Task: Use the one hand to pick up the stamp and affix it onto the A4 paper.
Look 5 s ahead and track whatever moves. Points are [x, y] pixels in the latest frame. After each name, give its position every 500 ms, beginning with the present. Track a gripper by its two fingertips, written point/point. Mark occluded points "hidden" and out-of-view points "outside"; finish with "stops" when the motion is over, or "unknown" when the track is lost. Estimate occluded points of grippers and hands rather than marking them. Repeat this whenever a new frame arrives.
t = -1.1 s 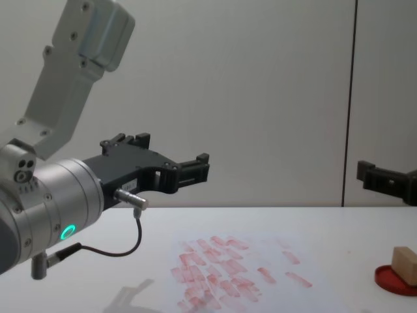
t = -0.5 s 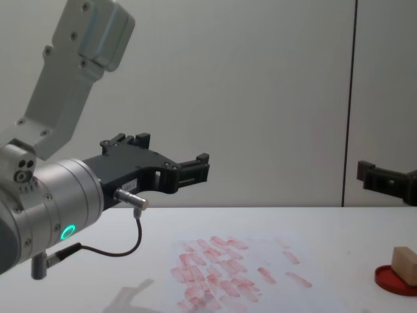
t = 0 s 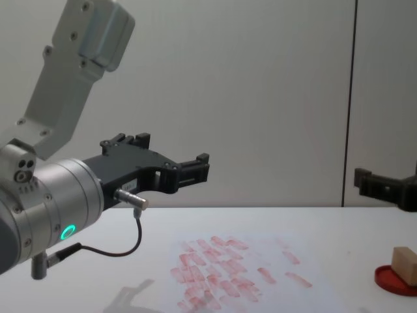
wooden stamp: [409, 266] [409, 266] [409, 266] [409, 266] [409, 266] [408, 268] [407, 271] [390, 244] [353, 211] [318, 231] [300, 258]
red round ink pad: [402, 280] [402, 280] [402, 280] [402, 280] [402, 280] [400, 280] [400, 282] [392, 279] stops
robot's right gripper: [354, 179]/[411, 170] [350, 208]/[410, 205] [353, 230]/[413, 231] [363, 243]/[416, 246] [384, 257]/[410, 258] [390, 262]/[404, 263] [390, 270]/[404, 271] [376, 240]/[390, 241] [338, 196]/[351, 196] [303, 226]/[315, 226] [288, 254]/[300, 253]

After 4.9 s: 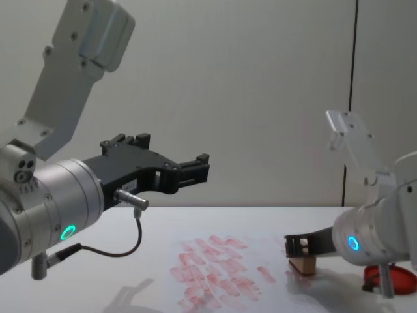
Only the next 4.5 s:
wooden stamp: [302, 257] [295, 263] [295, 259] [295, 254] [302, 172] [338, 156] [381, 194] [398, 228] [390, 249] [390, 262]
robot's right gripper: [290, 252]/[302, 251] [283, 263]/[295, 262] [282, 268]/[294, 268] [283, 248]/[295, 248] [291, 168]/[303, 168] [325, 150]/[338, 151] [369, 189]/[383, 190] [382, 221]/[396, 222] [375, 242]/[388, 243] [368, 251]/[392, 253]

